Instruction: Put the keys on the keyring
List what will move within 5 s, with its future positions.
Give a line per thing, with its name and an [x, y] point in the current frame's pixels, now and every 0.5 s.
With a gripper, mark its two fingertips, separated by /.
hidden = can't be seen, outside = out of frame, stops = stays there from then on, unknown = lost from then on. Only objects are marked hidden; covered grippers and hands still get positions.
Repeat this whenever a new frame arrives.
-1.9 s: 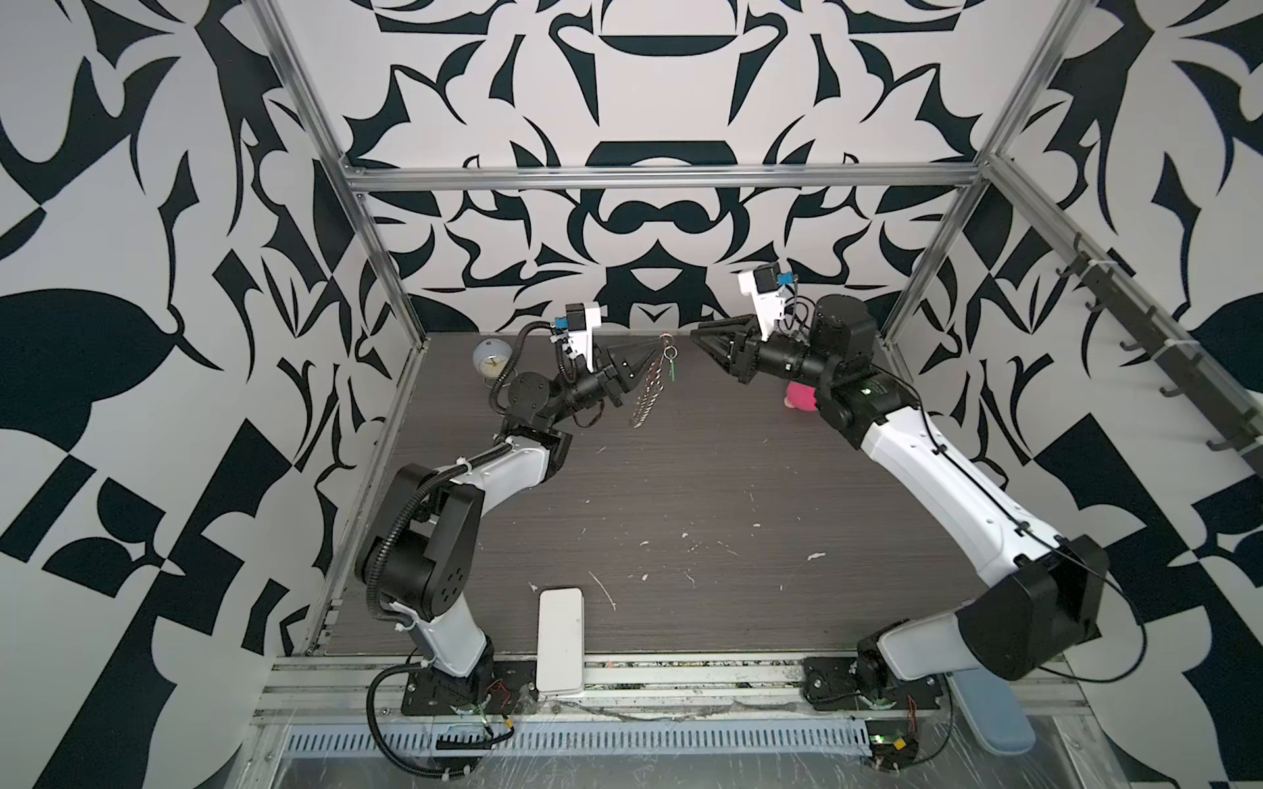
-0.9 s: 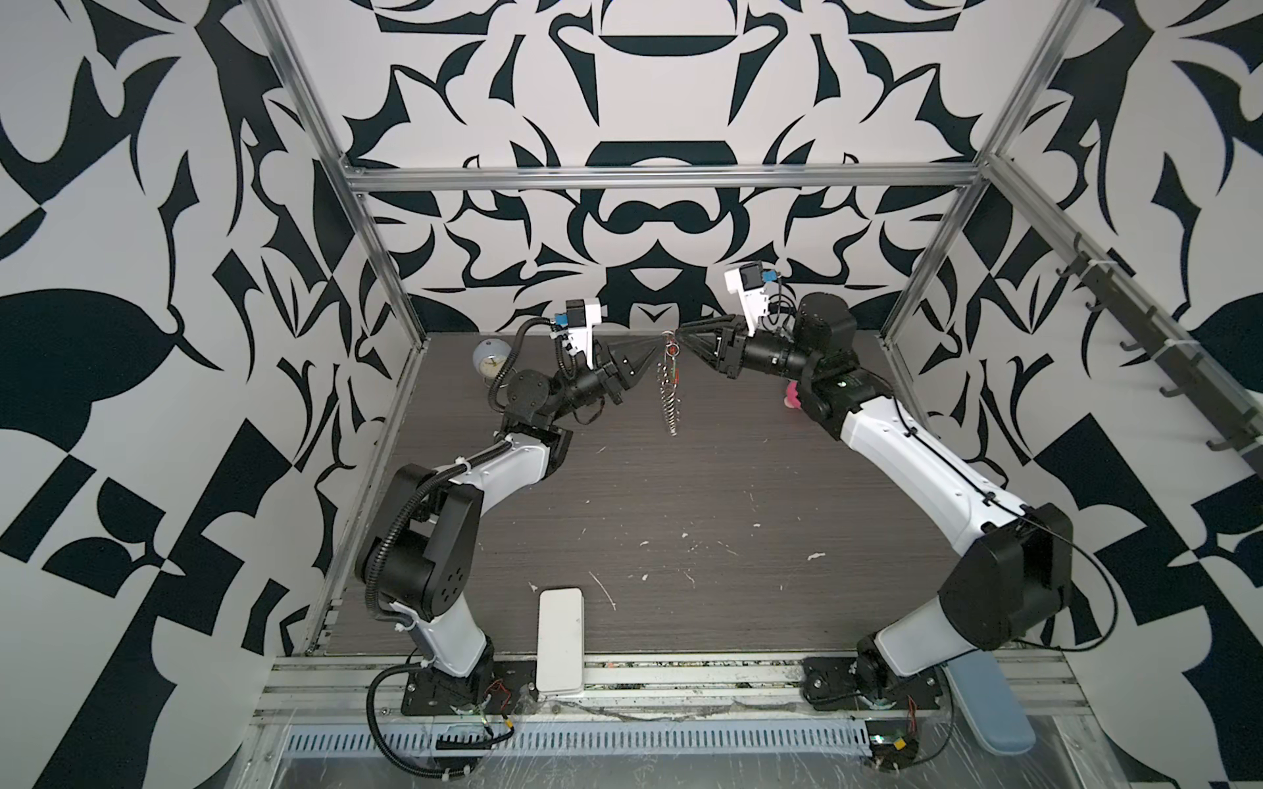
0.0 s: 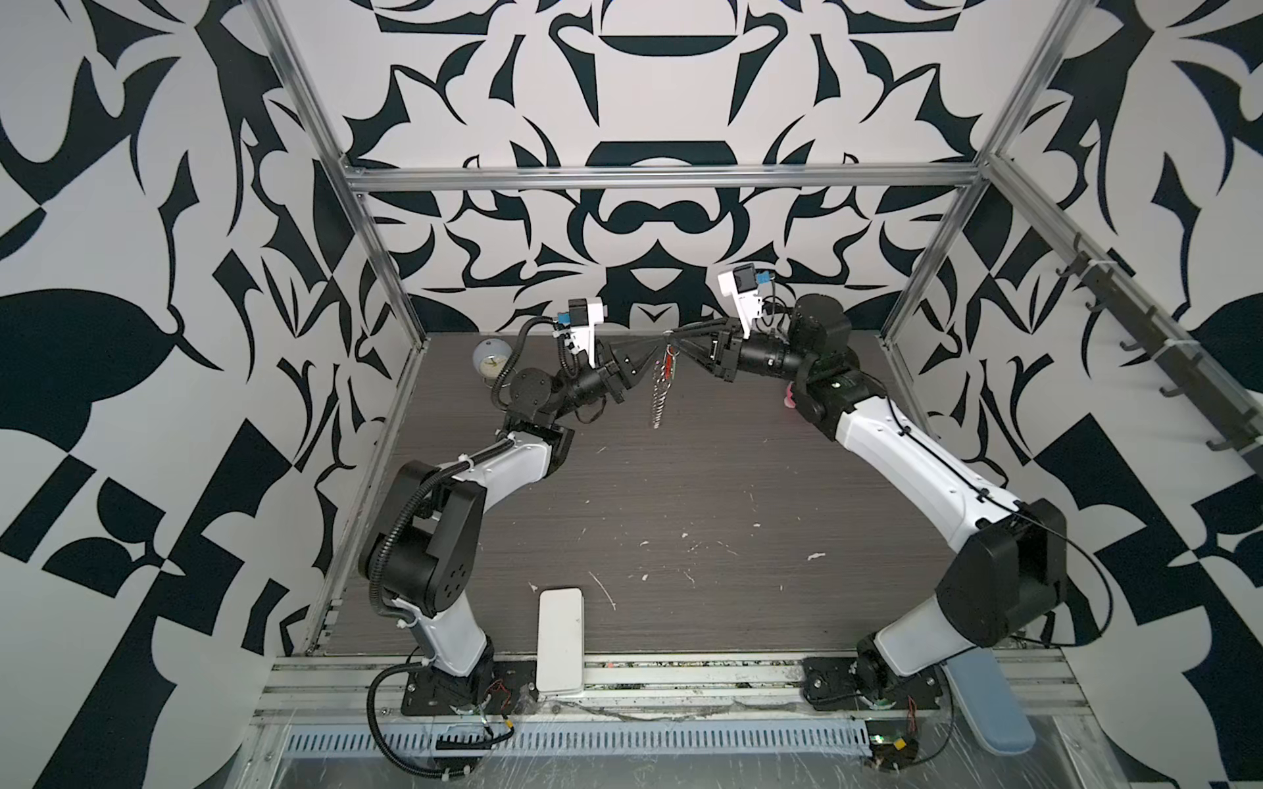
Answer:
large metal keyring with red handle: [663, 383] [667, 385] [668, 396] [669, 408] [679, 420] [667, 432] [661, 426] [665, 431] [663, 428] [663, 422] [659, 418]
green-headed key: [667, 367] [667, 369] [670, 383] [672, 398] [683, 408] [669, 416] [665, 414] [667, 416] [665, 412] stops
robot's left gripper: [661, 338]/[661, 338] [661, 338]/[661, 338] [660, 361]/[664, 368] [661, 374]/[665, 384] stops
robot's right gripper: [671, 338]/[673, 335] [671, 337]/[671, 337] [680, 358]/[681, 358] [682, 369]/[683, 369] [679, 380]/[679, 380] [672, 390]/[673, 390] stops

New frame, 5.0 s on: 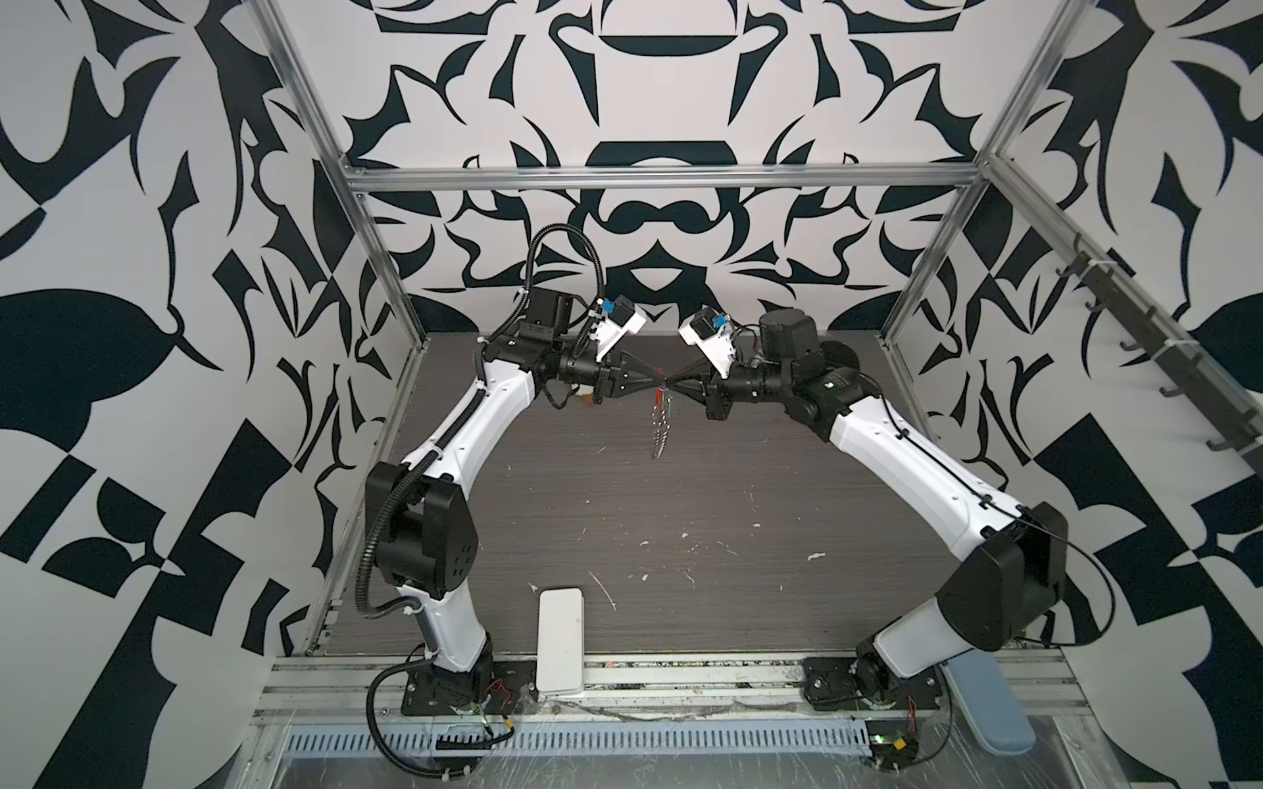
large metal keyring with red handle: [659, 418] [659, 418] [659, 414] [664, 394] [668, 370] [660, 371] [652, 370] [646, 354] [675, 379] [657, 369] [658, 373]
green-headed key: [667, 404] [667, 402] [669, 397] [675, 379] [679, 351] [673, 342] [667, 337] [658, 345] [679, 347] stops
robot's left gripper: [662, 378]/[662, 381] [663, 376]/[664, 383] [663, 378]/[663, 378] [667, 356]/[667, 356] [663, 329]/[663, 329] stops
robot's right gripper: [667, 382]/[667, 382] [666, 379]/[666, 379] [666, 376]/[666, 376] [700, 348]/[707, 344] [686, 337]/[691, 335] [664, 348]/[668, 345] [660, 348]/[660, 348] [649, 359]/[650, 359] [675, 362]/[683, 355] [660, 356]/[667, 349] [670, 354]/[670, 354]

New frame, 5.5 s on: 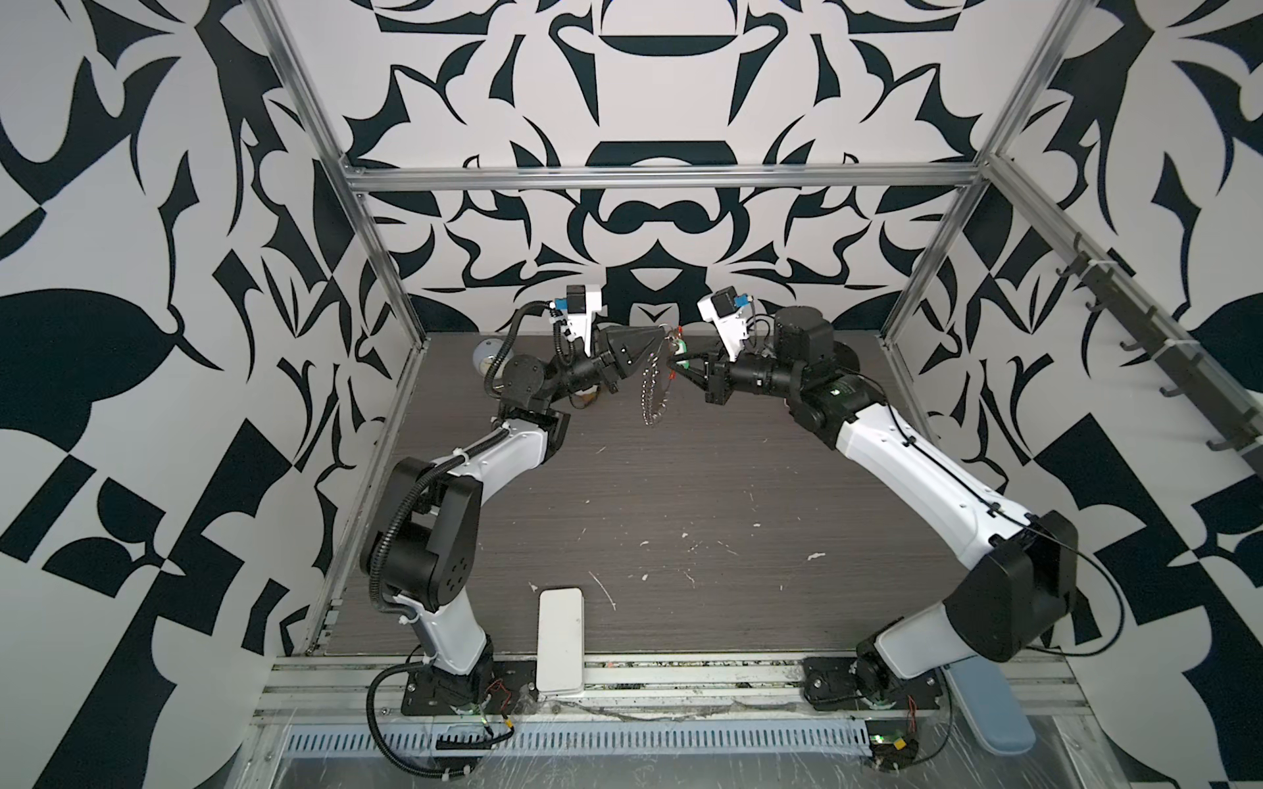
large metal keyring with red handle: [659, 377] [654, 372] [656, 377] [657, 404] [703, 434] [732, 459] [728, 472] stops
green-headed key: [679, 349] [670, 353] [677, 361] [670, 391] [704, 421] [720, 450] [704, 463] stops
robot's left gripper: [659, 329]/[659, 329] [658, 329]/[658, 329] [658, 336]/[658, 336] [655, 353]/[655, 353] [699, 403]/[699, 403] [700, 435]/[700, 435] [674, 441]/[694, 458] [632, 398]/[670, 421] [523, 422]/[574, 431] [465, 454]/[518, 451] [458, 460]/[508, 453]
robot's right gripper: [670, 361]/[670, 361] [657, 367]/[657, 367] [671, 372]/[672, 371] [697, 387]/[702, 383] [760, 436]/[768, 433] [765, 445]/[774, 442] [761, 447]/[784, 441] [813, 448]/[869, 455] [809, 462]/[862, 466] [807, 457]/[858, 461] [803, 452]/[853, 456]

